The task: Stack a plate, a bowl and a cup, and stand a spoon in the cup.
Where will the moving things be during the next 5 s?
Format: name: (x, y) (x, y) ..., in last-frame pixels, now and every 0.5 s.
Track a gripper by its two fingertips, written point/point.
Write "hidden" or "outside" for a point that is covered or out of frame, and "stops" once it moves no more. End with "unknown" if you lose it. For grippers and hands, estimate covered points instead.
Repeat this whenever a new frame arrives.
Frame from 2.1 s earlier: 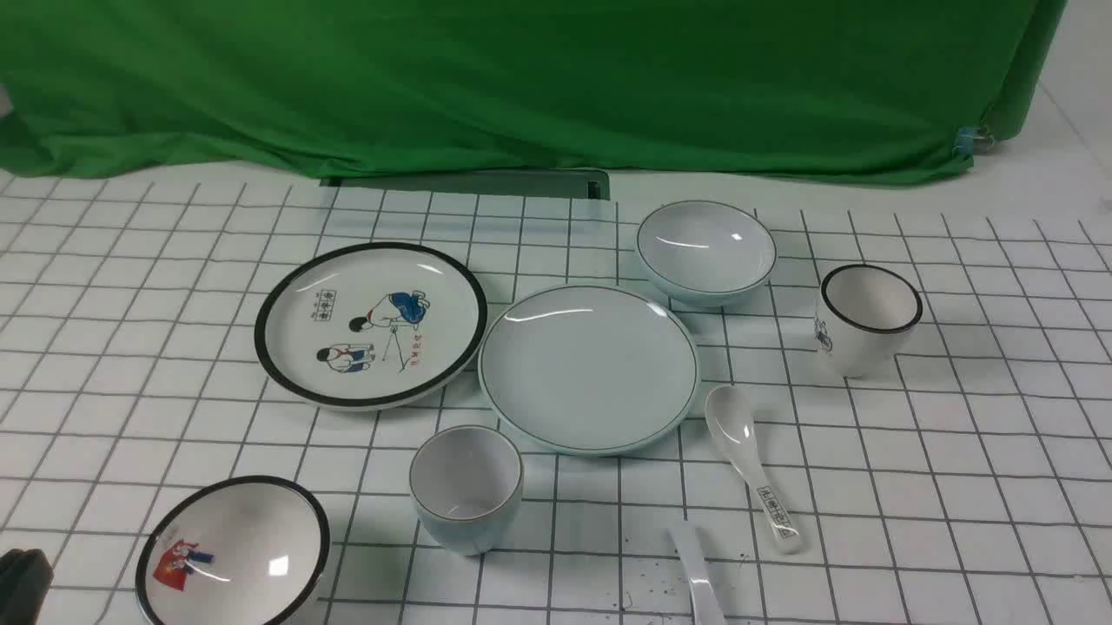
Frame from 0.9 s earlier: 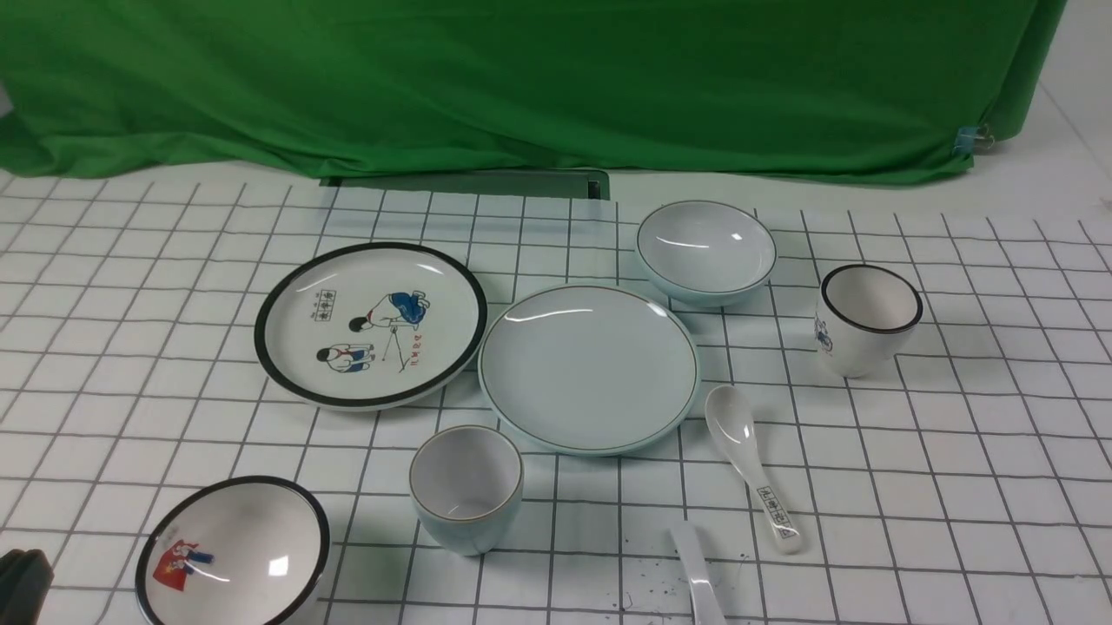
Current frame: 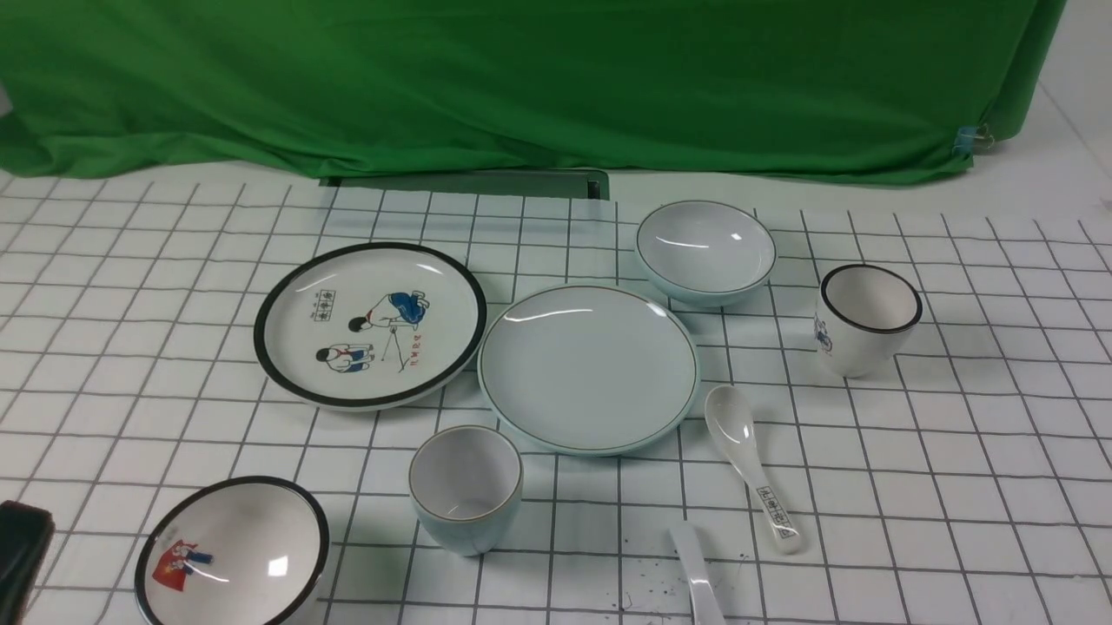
pale blue bowl: (704, 254) (704, 254) (704, 254) (704, 254) (704, 254) (701, 254) (678, 273) (630, 318) (592, 352) stops
robot's left gripper: (30, 520)/(30, 519) (17, 386)/(20, 386) (207, 308)/(209, 308) (399, 279)/(400, 280) (398, 260)/(400, 261) (407, 281)/(409, 282) (372, 254)/(374, 256) (294, 262)/(296, 264) (307, 277)/(309, 278) (365, 353)/(408, 379) (402, 455)/(439, 477)
robot's right gripper: outside outside outside (877, 127)/(878, 126) (759, 217)/(804, 202) (746, 255)/(769, 248) (758, 217)/(766, 215) (690, 213)/(697, 209) (634, 310)/(641, 307) (632, 314)/(675, 291) (771, 196)/(810, 165)

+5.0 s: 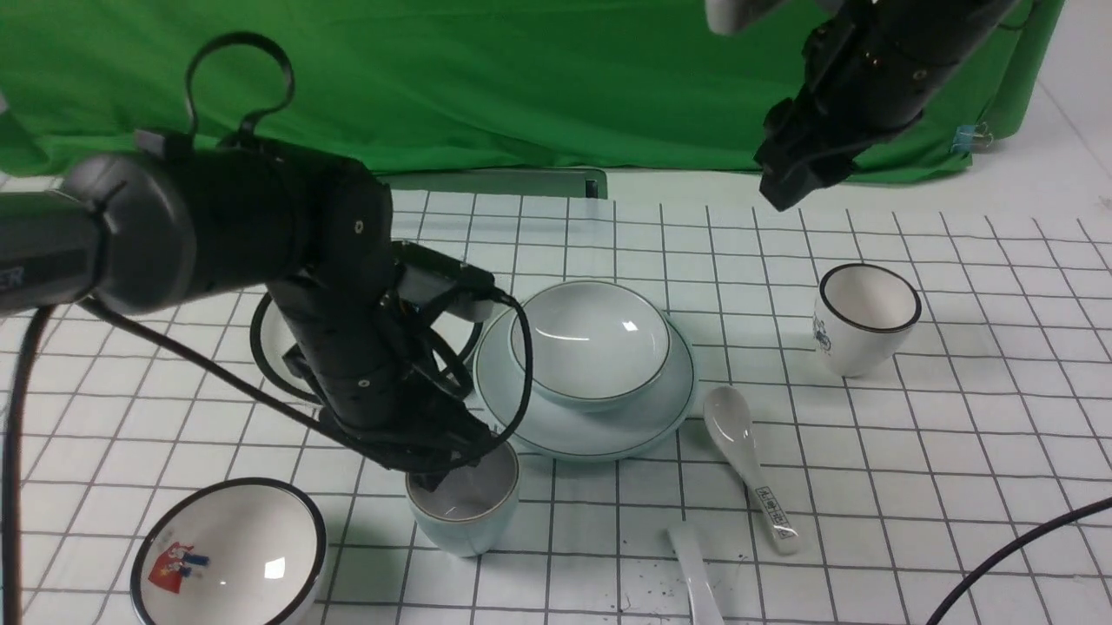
pale blue cup: (466, 490) (551, 292) (596, 325) stops
plain pale spoon: (704, 599) (704, 599) (704, 599) (704, 599) (704, 599) (707, 589) (717, 565) (709, 510) (631, 336) (581, 252) (575, 283)
robot's left gripper: (402, 455)/(439, 477) (513, 265)/(517, 267) (570, 299)/(574, 301) (534, 168)/(583, 190) (377, 158)/(396, 168) (216, 470)/(216, 470) (188, 487)/(189, 487) (185, 445)/(185, 445) (189, 430)/(190, 431) (193, 416)/(194, 417) (200, 389)/(202, 390)
robot's right gripper: (771, 196)/(810, 165) (798, 173)/(832, 147) (799, 171)/(834, 145) (840, 126)/(881, 100) (796, 408)/(833, 370) (645, 507)/(711, 457) (654, 570)/(705, 533) (611, 380)/(632, 365) (544, 104)/(567, 92) (550, 172)/(571, 160) (589, 142)/(615, 127)

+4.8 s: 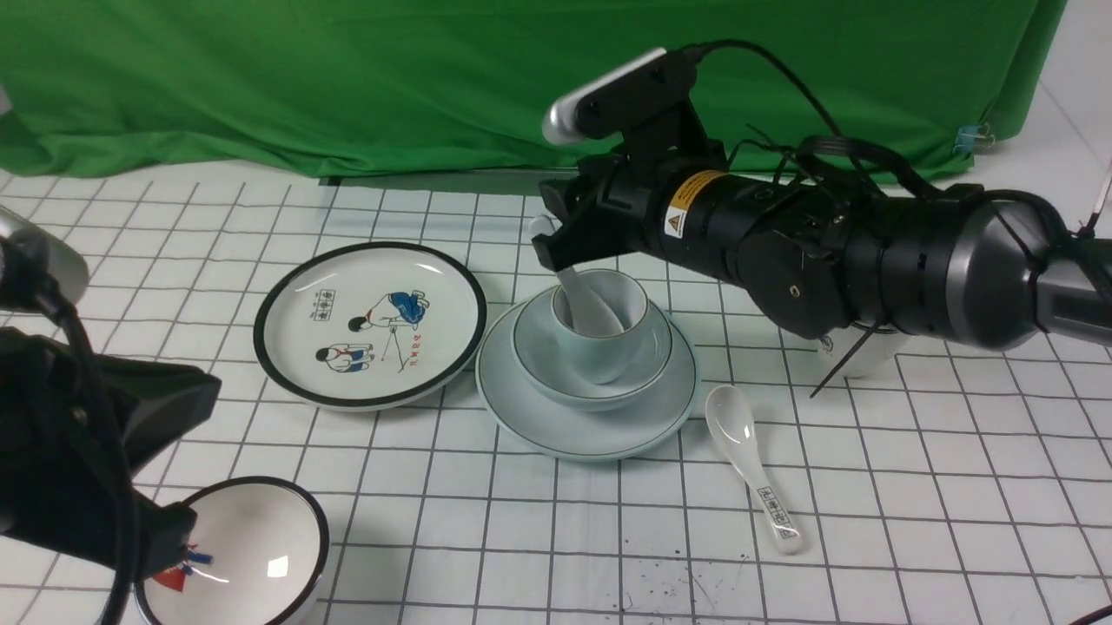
robot's left gripper: (200, 391)/(201, 392) (200, 388)/(202, 389) (200, 388)/(202, 389) (200, 387)/(202, 389) (200, 387)/(202, 388) (200, 387)/(202, 388) (200, 386)/(202, 388) (165, 372)/(167, 374) outside (12, 567)/(14, 567) (11, 566)/(14, 566)
robot's right gripper: (548, 191)/(584, 169) (754, 23)/(758, 21) (983, 177)/(989, 173) outside outside outside outside outside outside stops

